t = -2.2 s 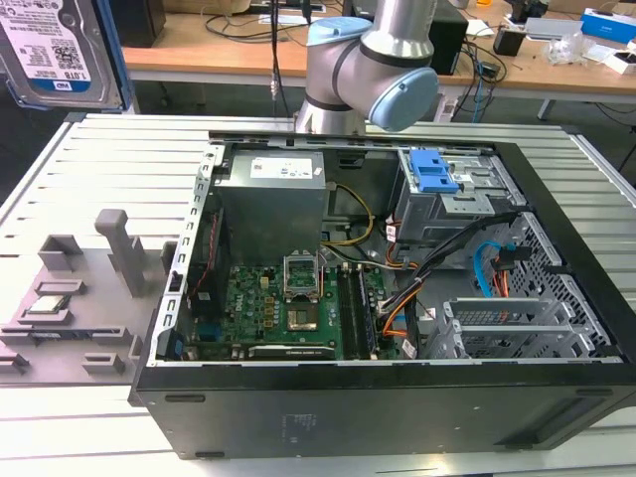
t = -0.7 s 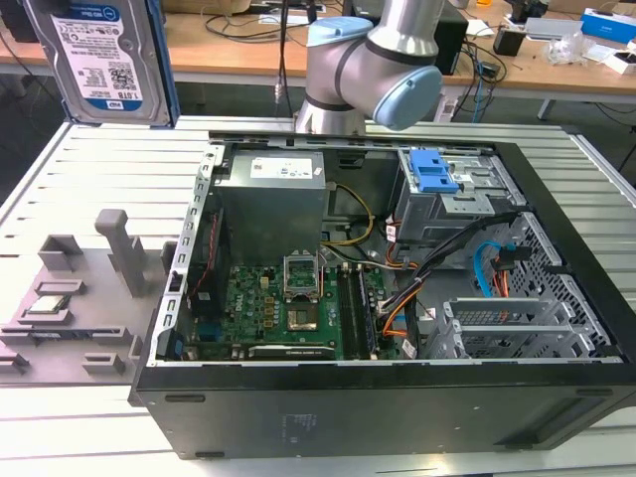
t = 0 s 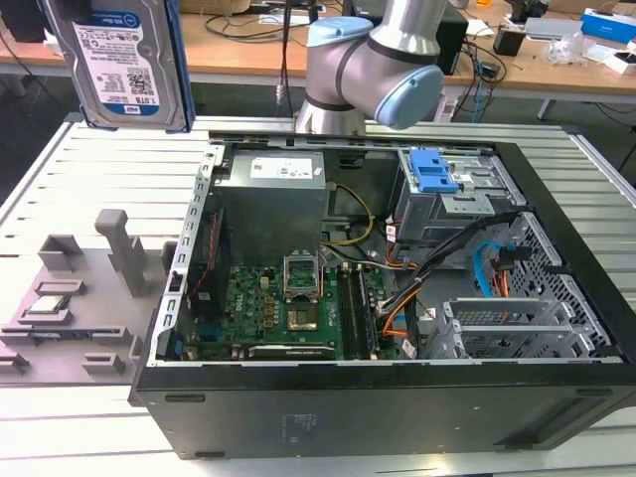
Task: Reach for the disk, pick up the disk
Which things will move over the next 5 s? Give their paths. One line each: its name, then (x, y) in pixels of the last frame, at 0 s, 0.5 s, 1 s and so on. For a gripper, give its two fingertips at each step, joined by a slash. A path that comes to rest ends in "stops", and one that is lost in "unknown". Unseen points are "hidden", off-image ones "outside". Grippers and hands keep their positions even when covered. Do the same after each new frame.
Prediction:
hard disk in blue caddy: (126, 60) (133, 64) (148, 69) (158, 73) (168, 77) (183, 77) (198, 77) (224, 77) (251, 78) (273, 79) (291, 80)
black two-finger gripper: (78, 19)/(88, 10) (85, 23)/(96, 14) (104, 32)/(114, 22) (117, 39)/(126, 29) (129, 46)/(138, 36) (147, 47)/(155, 37) (164, 48)/(171, 38) (193, 49)/(198, 39) (221, 50)/(226, 40) (246, 51)/(250, 41) (265, 52)/(268, 42)

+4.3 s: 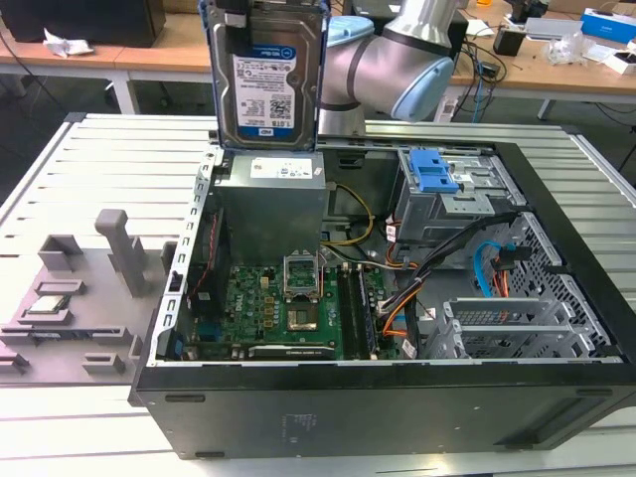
hard disk in blue caddy: (266, 79) (284, 79) (302, 80) (317, 81) (331, 82) (345, 83) (360, 84) (378, 84) (396, 84) (413, 85) (425, 87)
black two-finger gripper: (238, 51)/(242, 41) (257, 52)/(261, 42) (276, 52)/(279, 43) (293, 53)/(294, 43) (309, 54)/(310, 44) (325, 55)/(325, 45) (342, 56)/(340, 46) (361, 57)/(359, 47) (383, 58)/(380, 48) (400, 59)/(396, 49) (412, 62)/(407, 52)

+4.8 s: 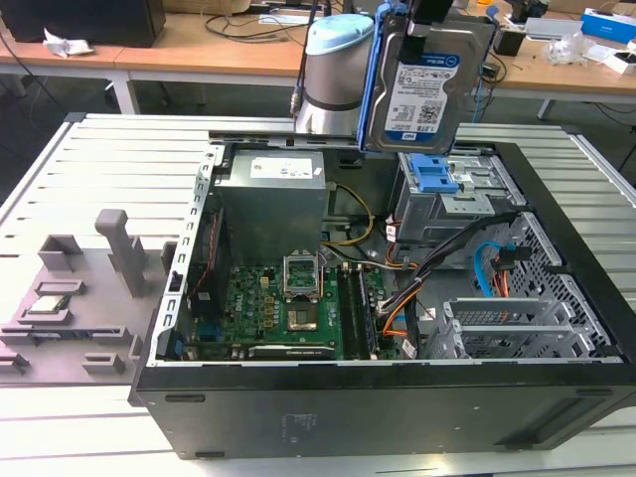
hard disk in blue caddy: (423, 85) (427, 90) (431, 95) (435, 100) (439, 104) (441, 109) (442, 113) (444, 116) (445, 120) (448, 124) (451, 129)
black two-finger gripper: (410, 60)/(405, 50) (414, 65)/(409, 55) (417, 70)/(412, 60) (420, 75)/(415, 65) (423, 80)/(418, 70) (425, 85)/(420, 74) (427, 89)/(422, 77) (429, 93)/(424, 81) (431, 96)/(425, 84) (433, 100)/(427, 88) (436, 105)/(430, 93)

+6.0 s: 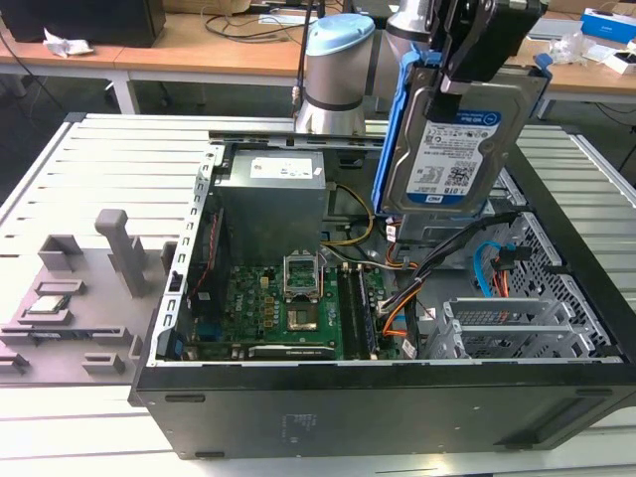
hard disk in blue caddy: (456, 141) (459, 145) (462, 150) (465, 157) (468, 163) (472, 171) (479, 184) (490, 202) (498, 217) (504, 229) (515, 234)
black two-finger gripper: (441, 117)/(435, 104) (444, 122)/(437, 109) (446, 128)/(440, 115) (450, 134)/(443, 120) (453, 140)/(446, 126) (458, 149)/(451, 135) (465, 162)/(457, 147) (476, 183)/(467, 166) (483, 198)/(474, 181) (489, 211)/(479, 193) (502, 216)/(491, 198)

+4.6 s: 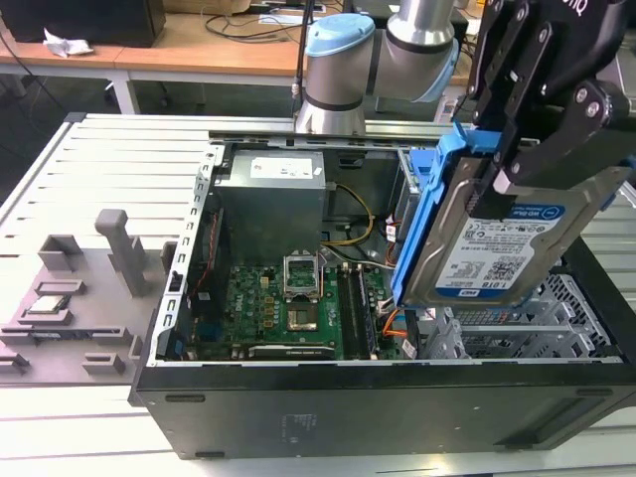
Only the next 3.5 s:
hard disk in blue caddy: (506, 232) (517, 234) (536, 236) (559, 236) (567, 239) (574, 241) (582, 244) (586, 245)
black two-finger gripper: (491, 214)/(481, 196) (504, 217)/(494, 199) (525, 219)/(513, 201) (552, 221)/(538, 202) (560, 224)/(546, 205) (568, 227)/(554, 208) (576, 231)/(562, 212) (581, 233)/(566, 214)

